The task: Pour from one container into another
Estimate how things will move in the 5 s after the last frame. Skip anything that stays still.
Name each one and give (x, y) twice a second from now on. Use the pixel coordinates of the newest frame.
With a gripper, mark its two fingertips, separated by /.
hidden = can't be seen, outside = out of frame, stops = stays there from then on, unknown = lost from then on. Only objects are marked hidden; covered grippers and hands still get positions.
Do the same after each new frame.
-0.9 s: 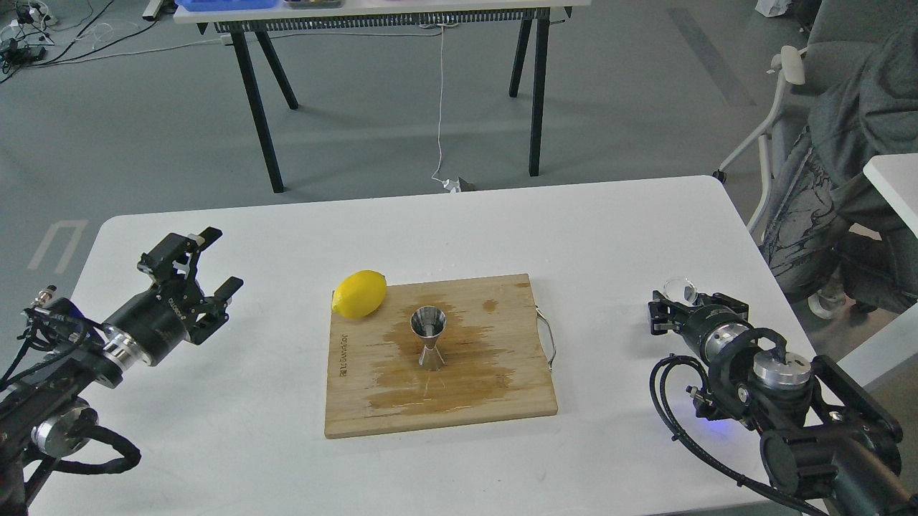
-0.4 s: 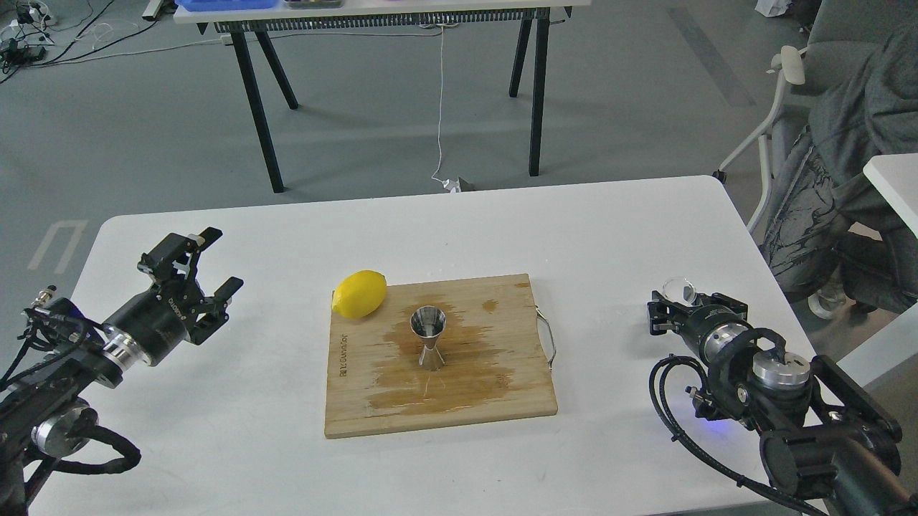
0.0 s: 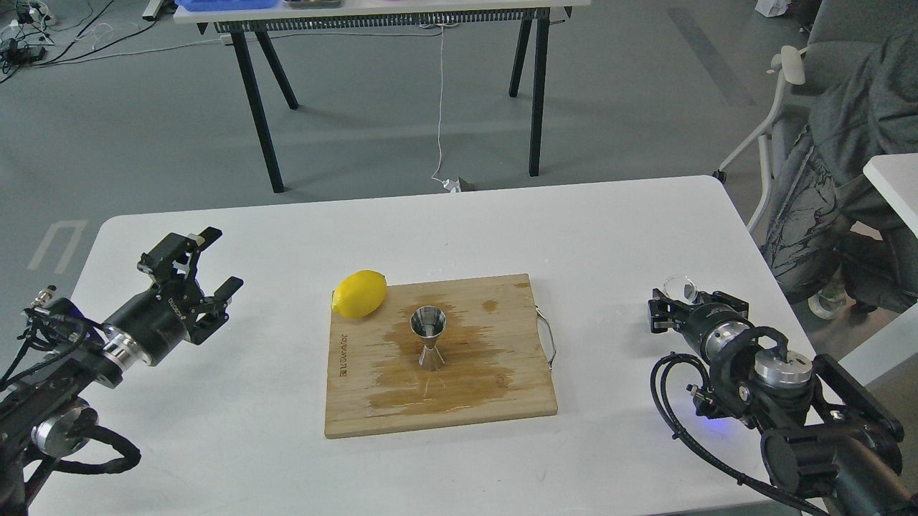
robot's right gripper: (697, 280)/(644, 286) (695, 283)/(643, 289) (694, 283)/(642, 289) (686, 285)/(651, 289) (668, 272)/(665, 273) (683, 269)/(662, 272) (694, 274)/(650, 281) (700, 277)/(648, 285) (682, 279)/(664, 282) (670, 271)/(670, 271) (681, 272)/(653, 278)

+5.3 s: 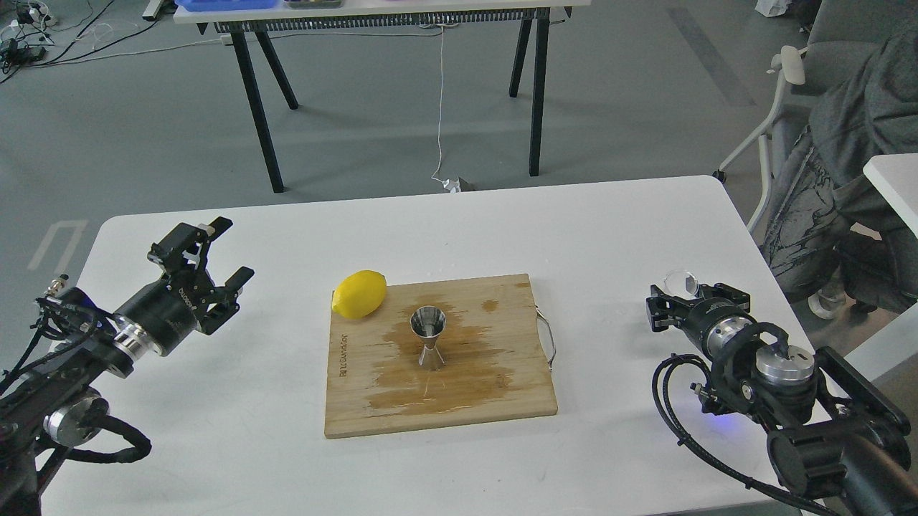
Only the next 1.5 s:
small clear glass cup: (677, 290) (668, 315) stops
robot's left gripper: (231, 224)/(248, 270) (230, 224)/(247, 270) (230, 224)/(247, 270) (203, 206)/(221, 252)
robot's right gripper: (688, 273)/(649, 280) (695, 275)/(645, 284) (702, 244)/(648, 255) (716, 110)/(657, 153)

